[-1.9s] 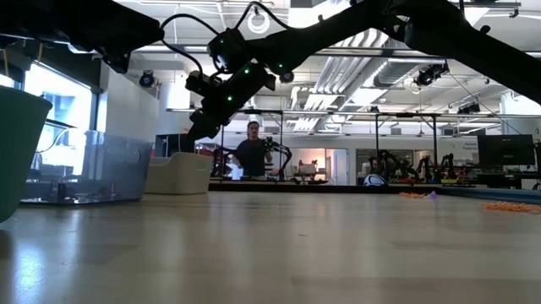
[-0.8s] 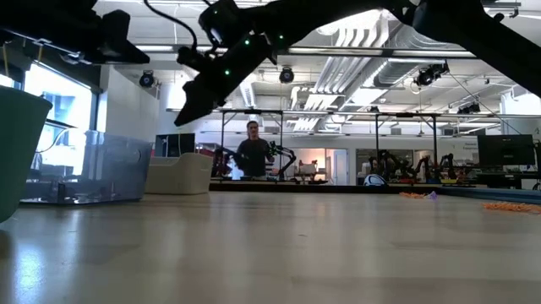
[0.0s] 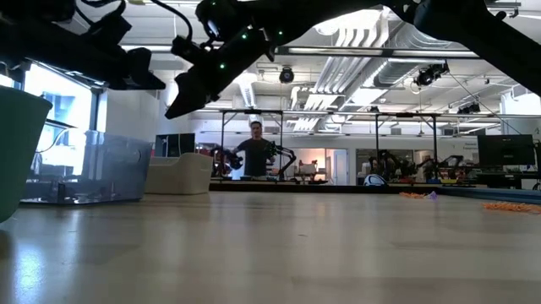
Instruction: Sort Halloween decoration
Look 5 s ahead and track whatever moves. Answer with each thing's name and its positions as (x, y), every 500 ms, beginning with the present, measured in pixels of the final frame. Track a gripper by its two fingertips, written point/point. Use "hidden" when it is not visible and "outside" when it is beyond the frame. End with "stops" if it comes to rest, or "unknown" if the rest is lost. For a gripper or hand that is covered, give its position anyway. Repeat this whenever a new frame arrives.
robot's left gripper: (162, 85)/(165, 85) (168, 92)/(172, 92) (174, 101)/(177, 100) (171, 125)/(175, 125) (181, 121)/(184, 120) (182, 125)/(185, 123) (169, 114)/(170, 112) (145, 97)/(147, 94) (143, 87)/(144, 84) (145, 79)/(146, 76) (146, 77)/(146, 74)
robot's right gripper: (167, 116)/(173, 113) (178, 116)/(185, 113) (174, 111)/(180, 110) (174, 111)/(180, 110) (193, 130)/(199, 127) (239, 132)/(241, 131) (306, 135)/(307, 136) (347, 107)/(348, 109) (383, 137)/(386, 138) (413, 173)/(420, 174) (412, 182)/(424, 182)

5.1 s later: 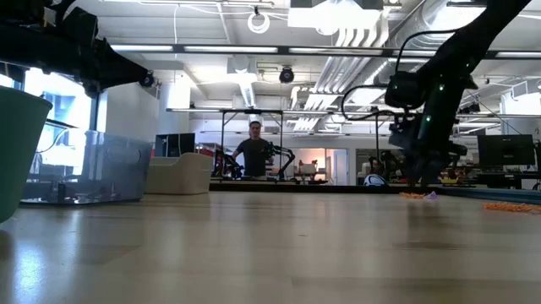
purple spider ring: (431, 196) (445, 196) stops
orange spider ring: (417, 196) (417, 196) (415, 196) (399, 183) (329, 117) (276, 90) (231, 105) (196, 110) (192, 123) hidden hidden
robot's right gripper: (411, 188)/(423, 188) (413, 206)/(425, 204) (417, 206)/(421, 206) (407, 198)/(407, 198) (316, 122)/(316, 122) (277, 81)/(277, 81) (229, 107)/(229, 107) (192, 112)/(193, 112) (190, 125)/(190, 125) (184, 147)/(185, 147) (180, 142)/(188, 146)

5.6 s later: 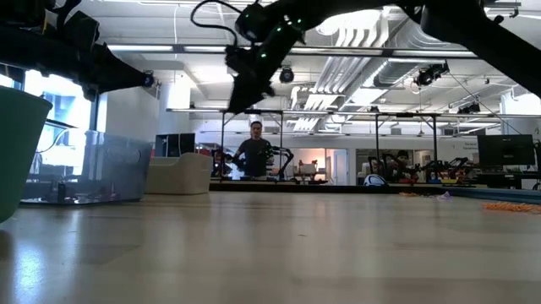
black spider ring: (429, 195) (429, 195) (429, 195) (429, 195) (429, 195) (429, 195) (429, 195) (429, 195) (429, 195) (422, 195) (415, 195)
robot's left gripper: (145, 82)/(146, 79) (144, 87)/(145, 84) (143, 91)/(144, 88) (143, 90)/(144, 87) (143, 89)/(144, 86) (143, 89)/(144, 86) (142, 94)/(143, 91) stops
robot's right gripper: (231, 112)/(236, 114) (297, 116)/(300, 118) (362, 142)/(365, 142) (412, 180)/(418, 178) (417, 180)/(426, 179) (417, 182)/(428, 181) (428, 189)/(437, 186) (427, 192)/(436, 189) (430, 199)/(438, 194) (419, 200)/(428, 196) (409, 199)/(415, 198)

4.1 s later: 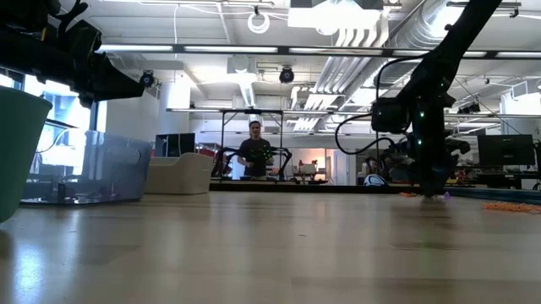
orange spider ring: (407, 194) (403, 194) (398, 194) stops
black spider ring: (429, 195) (421, 195) (414, 195) (410, 192) (387, 170) (337, 125) (288, 90) (239, 71) (232, 68) (230, 64) (228, 58)
robot's left gripper: (142, 94)/(143, 91) (142, 94)/(143, 91) (142, 94)/(143, 91) (142, 94)/(143, 91) (142, 94)/(143, 91) (145, 81)/(146, 77) (171, 51)/(170, 46) (205, 47)/(205, 42) (218, 52)/(218, 43) (218, 61)/(221, 49) (222, 57)/(226, 44)
robot's right gripper: (429, 200)/(437, 195) (416, 199)/(425, 196) (409, 199)/(413, 198) (411, 198)/(411, 198) (399, 176)/(399, 176) (321, 119)/(321, 119) (293, 90)/(293, 90) (239, 78)/(239, 78) (232, 76)/(232, 76) (230, 71)/(230, 71) (227, 63)/(227, 63)

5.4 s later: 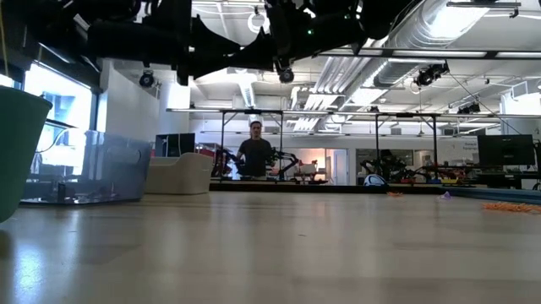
green plastic bin: (15, 152) (15, 152) (15, 152) (15, 152) (19, 151) (24, 150) (30, 147) stops
black spider ring: (228, 57) (230, 57) (235, 53) (215, 70) hidden hidden hidden hidden hidden hidden hidden
robot's left gripper: (236, 62)/(241, 51) (239, 55)/(239, 54) (239, 54)/(239, 54) (219, 71)/(219, 71) outside outside outside outside outside outside (213, 27)/(211, 22)
robot's right gripper: (227, 62)/(227, 62) (226, 62)/(226, 62) (234, 77)/(235, 78) (254, 100)/(258, 101) (260, 109)/(264, 110) (264, 114)/(268, 115) (264, 115)/(268, 117) (266, 116)/(271, 118) (284, 134)/(289, 135) (291, 139)/(297, 140) (384, 167)/(385, 164)

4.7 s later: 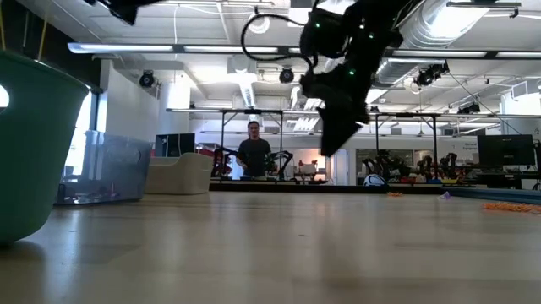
robot's left gripper: outside (233, 31)/(232, 26) (241, 32)/(241, 28) (242, 34)/(242, 31) (242, 36)/(242, 32) (242, 36)/(242, 33) (242, 37)/(242, 33) (242, 36)/(242, 32) (241, 41)/(241, 37) (241, 37)/(241, 33) (240, 43)/(240, 39)
robot's right gripper: (325, 157)/(331, 157) (405, 165)/(404, 160) (388, 164)/(395, 164) (393, 180)/(401, 179) (388, 192)/(396, 191) (388, 193)/(393, 192) (391, 191)/(392, 191) (380, 173)/(380, 173) (351, 147)/(351, 147) (368, 170)/(368, 170) (374, 182)/(383, 184)

